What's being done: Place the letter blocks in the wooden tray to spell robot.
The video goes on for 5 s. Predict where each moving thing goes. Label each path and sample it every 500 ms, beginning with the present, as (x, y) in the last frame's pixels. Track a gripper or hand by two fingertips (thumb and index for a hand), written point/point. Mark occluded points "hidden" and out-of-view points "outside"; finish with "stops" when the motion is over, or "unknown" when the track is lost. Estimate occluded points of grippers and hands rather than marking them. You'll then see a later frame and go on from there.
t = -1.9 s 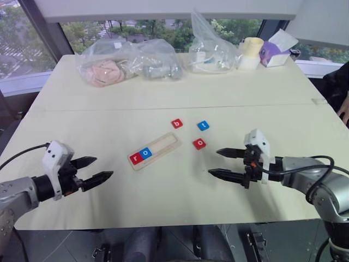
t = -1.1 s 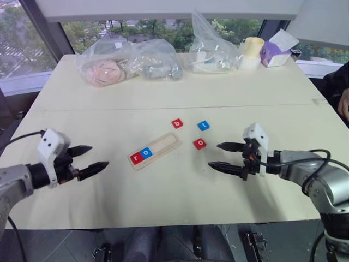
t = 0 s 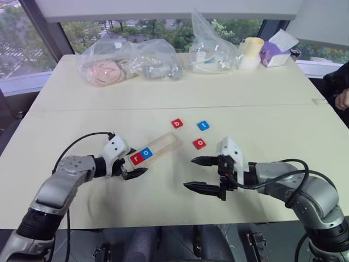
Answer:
wooden tray: (154, 151) (154, 151) (160, 156) (165, 160) (169, 163) (166, 162) (164, 162) stops
red letter r block: (136, 159) (136, 159) (141, 159) (146, 160) (149, 160) (147, 160) (144, 160) stops
blue letter o block: (146, 153) (146, 153) (151, 156) (157, 159) (160, 160) (158, 160) (155, 160) stops
red letter b block: (177, 123) (177, 123) (178, 124) (179, 124) (179, 124) (176, 123) (173, 123) (170, 123) (208, 119) (220, 151) (221, 162)
left gripper: (136, 150)/(148, 169) (137, 150)/(149, 168) (143, 151)/(150, 170) (150, 152)/(151, 171) (151, 150)/(151, 170) (134, 141)/(141, 159) (117, 133)/(131, 148) (107, 128)/(126, 141) (145, 133)/(159, 153) (157, 140)/(168, 160) (153, 149)/(161, 172)
right gripper: (190, 161)/(183, 184) (190, 160)/(183, 183) (199, 161)/(191, 183) (207, 161)/(198, 183) (210, 160)/(200, 180) (195, 142)/(185, 160) (181, 125)/(170, 140) (172, 118)/(163, 127) (212, 116)/(203, 122) (226, 149)/(215, 151) (232, 147)/(216, 154)
human hand: (337, 106)/(342, 109) (335, 106)/(339, 110) (336, 107)/(341, 111) (338, 108)/(343, 111) (337, 108)/(342, 111) (334, 106)/(339, 109) (330, 105)/(336, 108) (328, 104)/(334, 107) (327, 103)/(333, 106) (328, 103)/(334, 107) (330, 104)/(336, 108)

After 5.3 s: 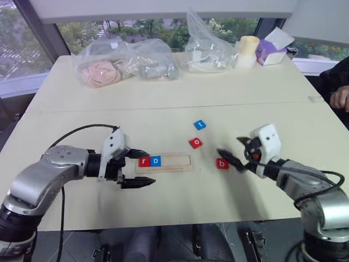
red letter b block: (222, 163) (222, 163) (209, 158) (182, 154) (165, 155) (165, 158) stops
red letter o block: (195, 143) (195, 143) (194, 142) (193, 142) hidden hidden hidden hidden (200, 137) (214, 149) (219, 160)
left gripper: (150, 155)/(156, 181) (150, 158)/(154, 186) (139, 155)/(145, 181) (123, 155)/(131, 178) (118, 158)/(126, 181) (120, 158)/(129, 181) (124, 152)/(134, 174) (138, 141)/(148, 163) (149, 137)/(158, 160) (158, 143)/(166, 168) (158, 147)/(165, 172)
right gripper: (237, 138)/(217, 150) (227, 152)/(221, 175) (212, 151)/(209, 167) (184, 148)/(182, 160) (166, 149)/(166, 161) (166, 144)/(165, 160) (169, 125)/(164, 146) (186, 131)/(178, 144) (204, 132)/(195, 139) (218, 146)/(208, 149) (225, 141)/(207, 145)
human hand: (332, 105)/(338, 108) (330, 104)/(336, 108) (328, 103)/(334, 107) stops

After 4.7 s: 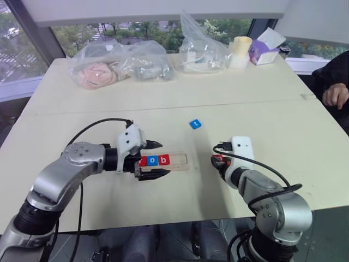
red letter o block: (218, 159) (221, 161) (220, 161) (220, 162) (189, 154) (180, 156) (175, 158) (173, 159) stops
left gripper: (163, 146)/(171, 171) (155, 148)/(161, 173) (157, 155)/(159, 187) (157, 160)/(161, 193) (135, 159)/(139, 187) (131, 155)/(138, 181) (133, 154)/(139, 179) (135, 144)/(143, 168) (137, 128)/(148, 150) (135, 122)/(148, 142) (136, 123)/(149, 143)
right gripper: (223, 158)/(212, 158) (226, 129)/(205, 136) (222, 146)/(216, 167) (219, 156)/(218, 170) (188, 148)/(186, 160) (178, 149)/(177, 162) (173, 152)/(172, 164) (181, 140)/(176, 152) (197, 120)/(185, 131) (200, 116)/(188, 123) (198, 117)/(186, 125)

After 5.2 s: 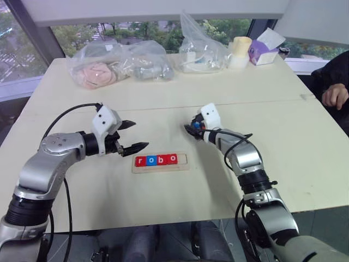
blue letter t block: (196, 125) (197, 123) (209, 119) (220, 148) (221, 157) (222, 158) (223, 159) (216, 160) (191, 157) (186, 157) (182, 158)
left gripper: (136, 123)/(149, 143) (137, 127)/(150, 146) (143, 129)/(154, 151) (160, 138)/(168, 163) (157, 141)/(163, 166) (151, 148)/(156, 175) (146, 158)/(152, 186) (147, 155)/(153, 183) (142, 162)/(147, 189) stops
right gripper: (198, 117)/(184, 126) (200, 117)/(187, 127) (212, 114)/(204, 122) (226, 146)/(214, 148) (227, 140)/(214, 153) (225, 138)/(216, 156) (218, 153)/(219, 167) (214, 155)/(214, 166) (189, 151)/(189, 163) (183, 151)/(183, 163) (180, 152)/(180, 165)

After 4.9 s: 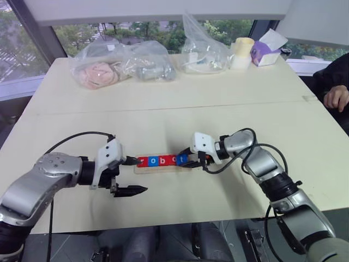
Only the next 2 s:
left gripper: (142, 162)/(148, 188) (144, 161)/(149, 187) (144, 160)/(150, 185) (144, 158)/(150, 183) (143, 156)/(149, 181)
right gripper: (179, 153)/(179, 166) (183, 149)/(182, 161) (183, 148)/(182, 163) (180, 148)/(180, 168) (178, 145)/(176, 168)

